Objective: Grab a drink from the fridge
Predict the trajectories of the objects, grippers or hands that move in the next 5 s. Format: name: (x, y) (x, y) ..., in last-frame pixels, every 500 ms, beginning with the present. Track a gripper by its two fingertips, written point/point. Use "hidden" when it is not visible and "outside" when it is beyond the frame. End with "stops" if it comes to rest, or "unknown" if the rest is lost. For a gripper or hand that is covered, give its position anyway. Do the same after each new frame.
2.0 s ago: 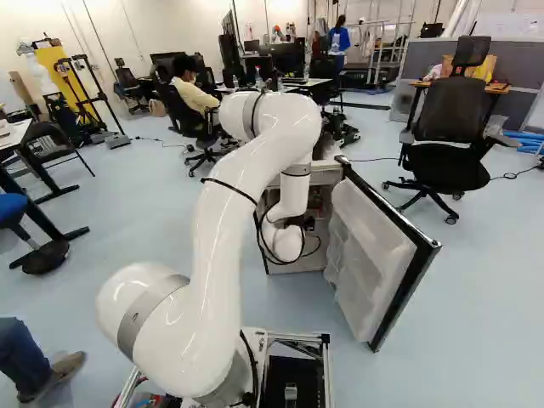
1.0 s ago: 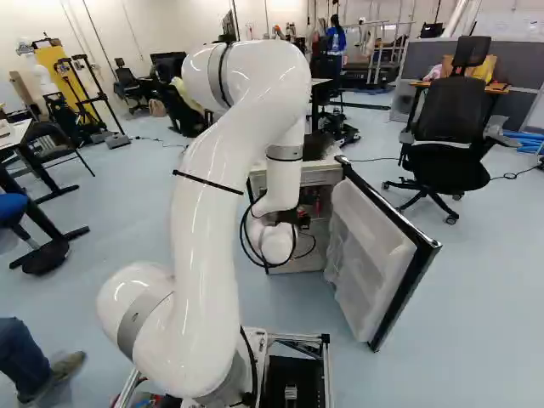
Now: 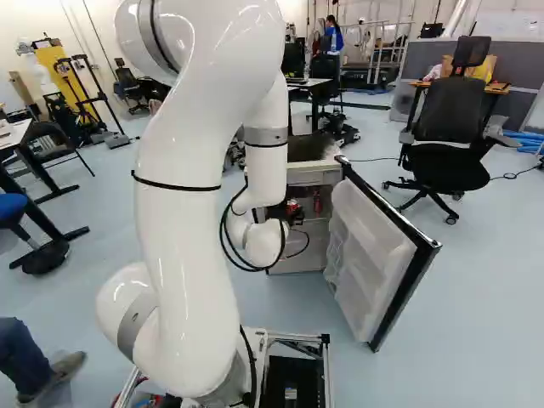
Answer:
red soda can: (292, 212) (292, 207) (291, 202) (291, 200) (290, 195) (290, 189) (290, 183) (291, 176) (291, 168) (291, 160) (292, 152)
robot gripper: (284, 212)/(302, 211) (282, 207)/(302, 206) (281, 201)/(301, 201) (281, 199)/(301, 198) (280, 194)/(300, 193) (280, 188)/(300, 187) (280, 181)/(301, 180) (280, 174)/(301, 172) (280, 167)/(301, 165) (280, 159)/(301, 157) (282, 152)/(302, 150)

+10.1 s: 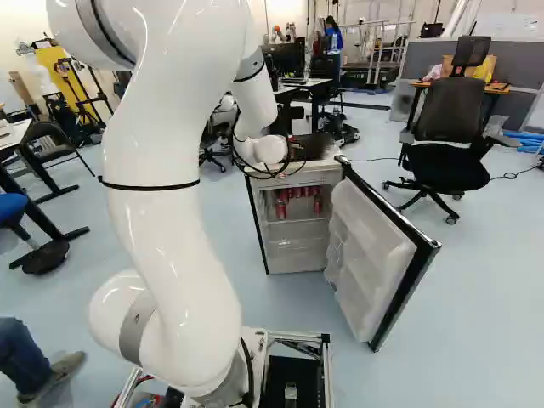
robot gripper: (273, 146)/(303, 146) (272, 148)/(303, 148) (271, 150)/(302, 151) (272, 153)/(304, 153) (279, 156)/(313, 156) (295, 156)/(329, 157) (311, 158)/(345, 159) (327, 159)/(361, 162) (342, 162)/(377, 165) (358, 164)/(393, 168) (374, 168)/(409, 173)

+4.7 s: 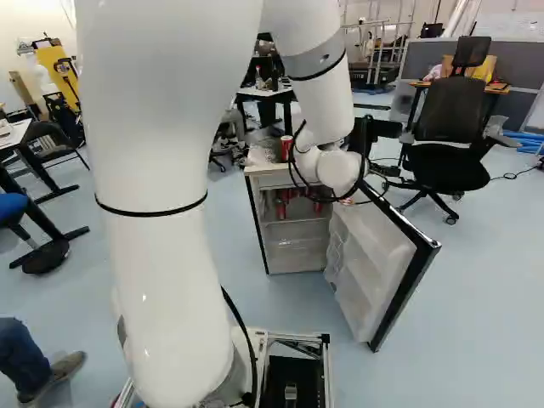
black mini fridge door with white lining: (376, 253) (376, 253) (376, 253) (376, 253) (376, 253) (375, 254) (369, 255) (354, 258) (340, 258) (321, 256) (311, 252)
robot gripper: (365, 166)/(400, 170) (381, 170)/(415, 175) (393, 175)/(427, 181) (405, 179)/(439, 187) (405, 182)/(439, 191) (403, 185)/(435, 195) (398, 186)/(429, 197) (390, 187)/(422, 198) (383, 189)/(415, 200) (376, 190)/(407, 201) (368, 191)/(399, 204)

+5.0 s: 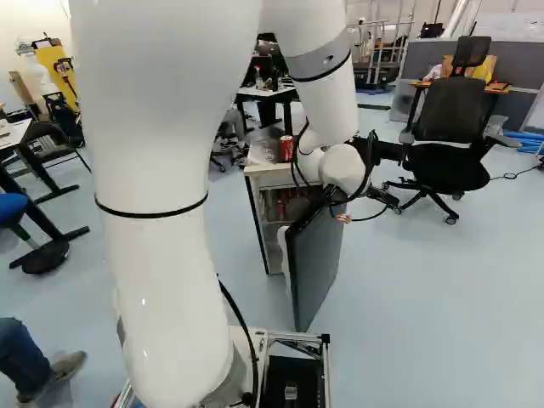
black mini fridge door with white lining: (311, 252) (307, 249) (305, 245) (304, 243) (303, 243) (303, 242) (302, 240) (301, 237) (300, 235) stops
robot gripper: (368, 191)/(399, 204) (359, 193)/(388, 207) (347, 197)/(376, 210) (338, 201)/(367, 216) (331, 207)/(360, 222) (323, 210)/(352, 224) (312, 210)/(343, 222) (301, 207)/(333, 218) (292, 204)/(326, 212) (286, 201)/(320, 207) (283, 196)/(317, 202)

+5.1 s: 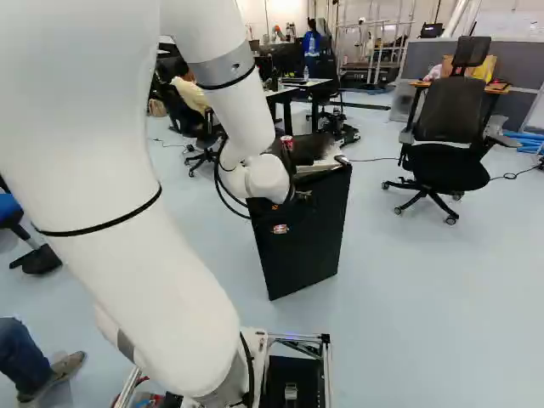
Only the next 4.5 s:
robot gripper: (282, 196)/(317, 201) (280, 191)/(314, 196) (279, 187)/(312, 191) (277, 183)/(310, 187) (276, 180)/(308, 184) (275, 178)/(307, 181) (274, 176)/(306, 179) (274, 176)/(306, 180) (272, 181)/(305, 184) (269, 186)/(304, 190)

